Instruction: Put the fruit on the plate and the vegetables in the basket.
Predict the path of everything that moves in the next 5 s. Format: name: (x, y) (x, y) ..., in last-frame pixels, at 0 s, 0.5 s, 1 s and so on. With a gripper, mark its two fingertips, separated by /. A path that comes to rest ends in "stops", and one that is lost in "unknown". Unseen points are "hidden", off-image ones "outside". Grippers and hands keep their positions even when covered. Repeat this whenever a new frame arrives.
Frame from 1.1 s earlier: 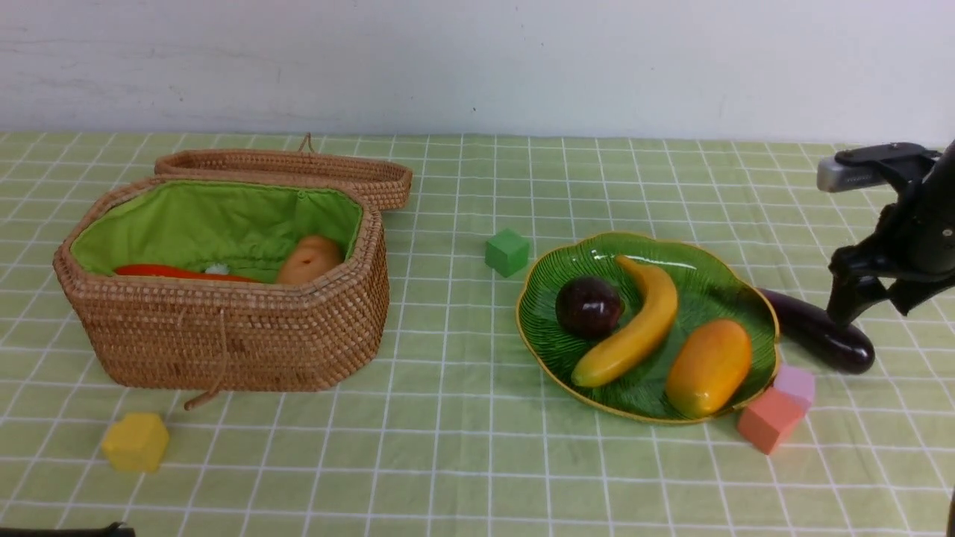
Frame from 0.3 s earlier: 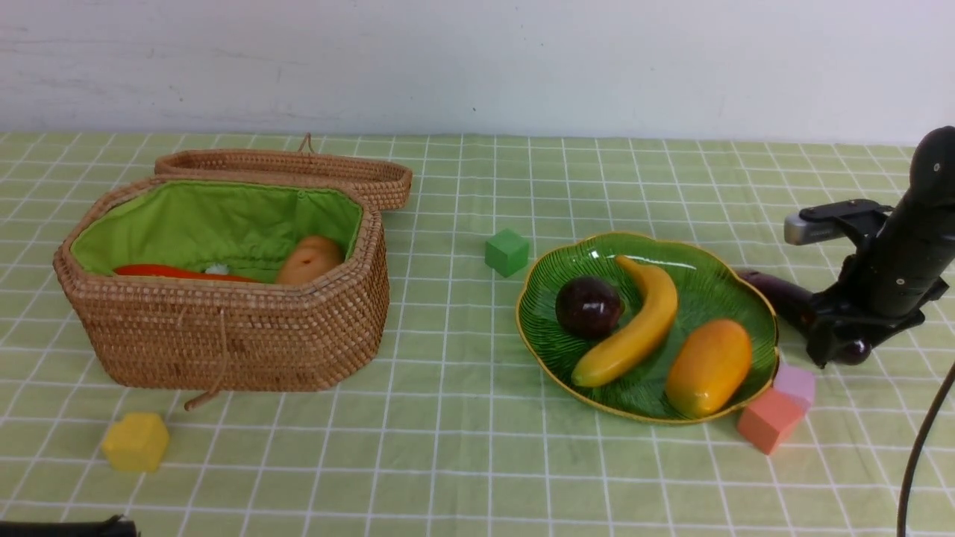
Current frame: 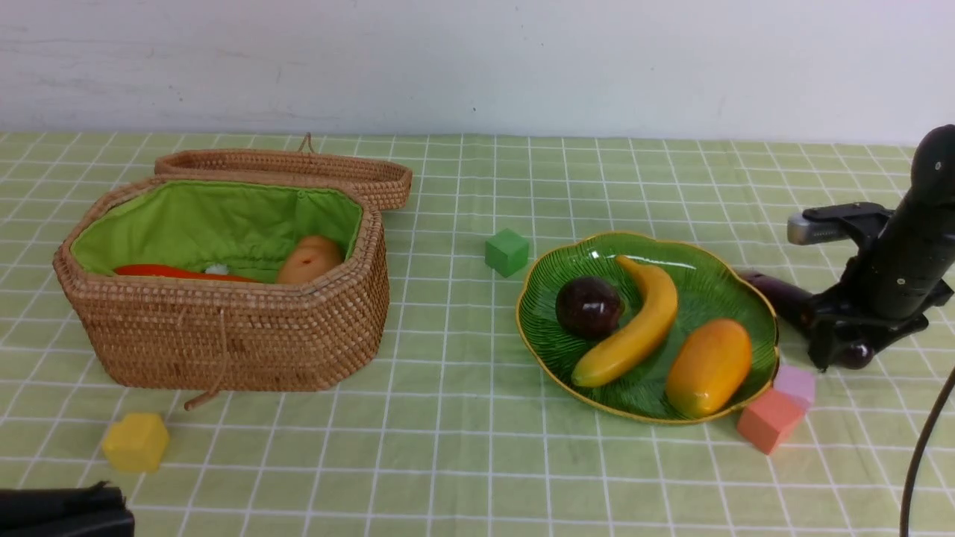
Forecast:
purple eggplant: (806, 315) (865, 246) (545, 72) (215, 77) (161, 141) hidden hidden hidden hidden hidden hidden
robot's left gripper: (128, 524)/(133, 536) (100, 455)/(106, 463) outside outside outside outside outside (84, 435)/(84, 435) (117, 470)/(117, 470) stops
robot's right gripper: (812, 359)/(850, 351) (865, 295)/(914, 293) (554, 158)/(603, 144) (219, 158)/(271, 130) (209, 222)/(251, 188) (222, 228)/(281, 175) (401, 97)/(425, 79) (709, 239)/(710, 239) (935, 492)/(936, 492) outside outside

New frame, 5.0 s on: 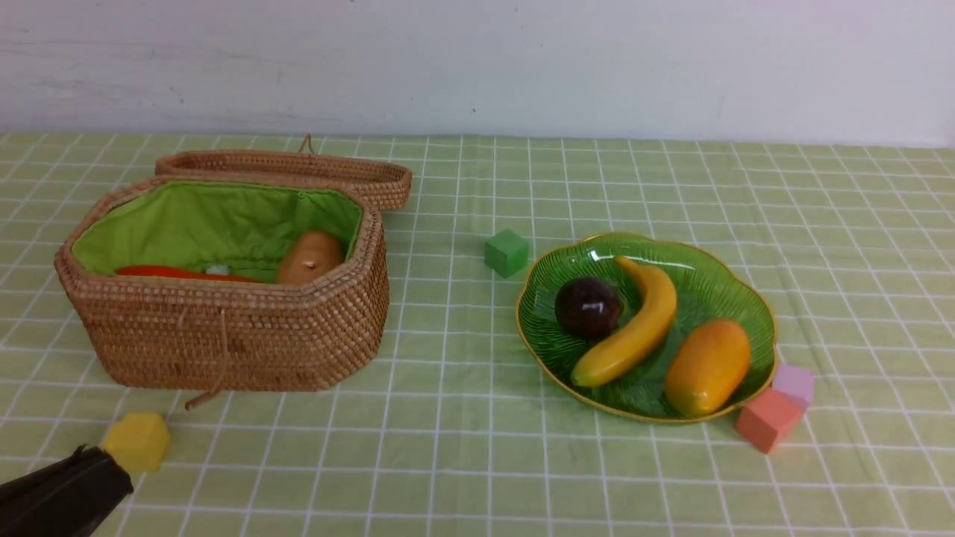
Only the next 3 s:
robot's left gripper: (115, 471)/(115, 471) (115, 471)/(116, 471) (114, 470)/(116, 472) (101, 457)/(102, 458) outside outside outside

